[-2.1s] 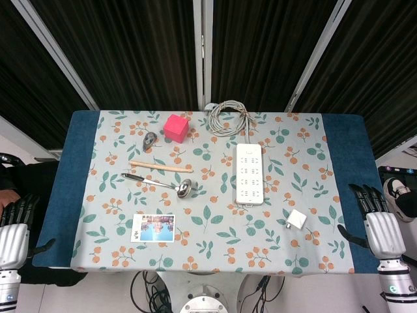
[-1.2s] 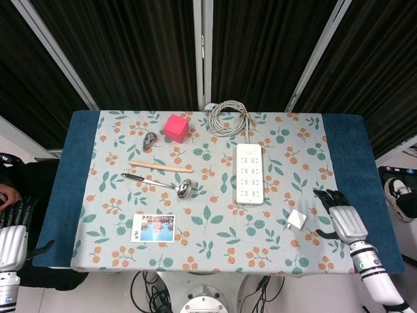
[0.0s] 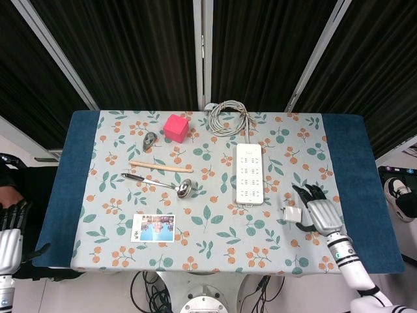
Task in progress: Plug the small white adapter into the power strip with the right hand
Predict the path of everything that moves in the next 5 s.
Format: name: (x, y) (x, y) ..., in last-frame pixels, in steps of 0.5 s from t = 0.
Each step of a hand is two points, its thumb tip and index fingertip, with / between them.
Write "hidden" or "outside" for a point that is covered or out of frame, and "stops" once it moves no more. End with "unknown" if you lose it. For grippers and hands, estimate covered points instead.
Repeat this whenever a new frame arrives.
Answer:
small white adapter: (293, 214) (293, 214) (293, 214) (293, 214) (293, 216) (292, 214) (294, 208) (296, 203) (298, 203) (299, 200) hidden
right robot hand: (296, 224)/(293, 186) (298, 226)/(293, 192) (296, 224)/(292, 203) (297, 225)/(293, 205) (296, 225)/(293, 207) (296, 223)/(291, 206) (299, 215)/(291, 199) (301, 210)/(292, 193) (301, 211)/(297, 194) (302, 204)/(300, 194) (302, 187)/(299, 176)

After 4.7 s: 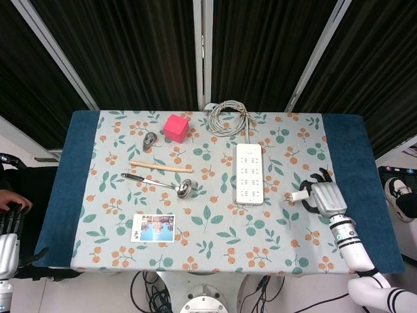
small white adapter: (300, 196) hidden hidden hidden hidden hidden hidden (285, 186) stops
right robot hand: (303, 200)/(300, 190) (302, 181)/(299, 170) (293, 178)/(289, 166) (284, 182)/(282, 170) (279, 186)/(277, 174) (275, 189)/(272, 178) (273, 190)/(269, 179) (283, 196)/(273, 174) (288, 195)/(275, 176) (288, 193)/(275, 177) (287, 192)/(275, 178)

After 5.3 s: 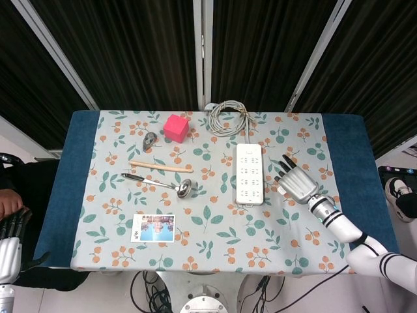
small white adapter: (285, 187) (280, 180) (266, 172) (251, 168) (248, 166) stops
right robot hand: (287, 192)/(275, 179) (282, 185)/(275, 174) (266, 178)/(263, 166) (251, 173)/(249, 162) (247, 171)/(246, 160) stops

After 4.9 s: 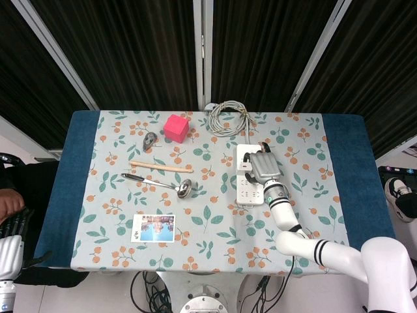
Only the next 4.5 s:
right robot hand: (246, 173)/(244, 162) (250, 175)/(244, 155) (247, 173)/(243, 160) (237, 166)/(233, 160) (235, 168)/(227, 158) (235, 168)/(227, 159) (235, 168)/(227, 160) (235, 168)/(227, 160) (240, 164)/(235, 158) (277, 179)/(270, 163)

